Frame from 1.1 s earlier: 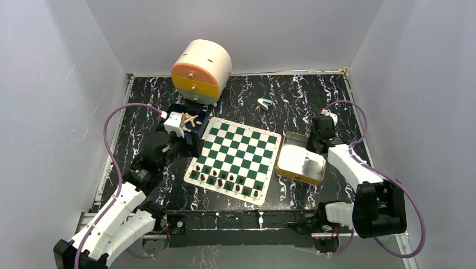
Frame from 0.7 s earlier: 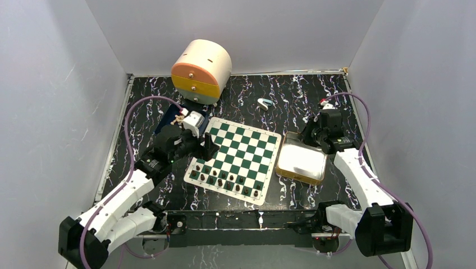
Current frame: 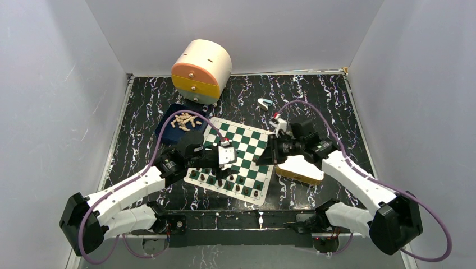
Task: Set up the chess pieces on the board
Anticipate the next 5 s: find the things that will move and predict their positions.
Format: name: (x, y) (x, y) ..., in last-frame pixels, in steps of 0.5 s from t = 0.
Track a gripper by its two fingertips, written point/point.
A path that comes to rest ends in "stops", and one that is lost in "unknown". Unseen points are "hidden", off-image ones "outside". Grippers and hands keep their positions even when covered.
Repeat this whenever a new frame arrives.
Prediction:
robot's left gripper: (238, 154)/(240, 171) (243, 161)/(241, 174) (242, 167)/(241, 173) (245, 157)/(246, 161) (245, 153)/(246, 156) (245, 152)/(247, 155) (246, 152)/(247, 155) (246, 152)/(247, 155) (245, 151)/(247, 156) (235, 146)/(245, 165) (214, 143)/(226, 165)
robot's right gripper: (256, 163)/(257, 162) (242, 170)/(243, 170) (241, 170)/(241, 170) (246, 157)/(247, 157) (245, 150)/(246, 150) (245, 148)/(246, 149) (246, 149)/(247, 149) (246, 150)/(248, 150) (248, 151)/(249, 151) (257, 155)/(258, 155) (252, 169)/(254, 168)

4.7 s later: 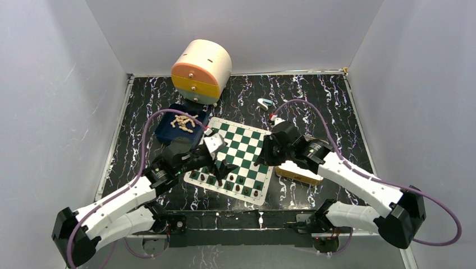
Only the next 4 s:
robot's left gripper: (228, 145)/(238, 166) (206, 139)/(221, 161) (203, 140)/(218, 161) (200, 140)/(216, 160) (200, 140)/(216, 161) (200, 141)/(216, 161) (198, 139)/(217, 153) (202, 135)/(223, 141) (196, 139)/(217, 145)
robot's right gripper: (257, 161)/(259, 161) (251, 173)/(252, 173) (252, 176)/(253, 176) (251, 178)/(252, 178) (249, 180)/(251, 180) (246, 179)/(250, 178) (240, 169)/(258, 166) (251, 155)/(272, 154) (260, 154)/(280, 154)

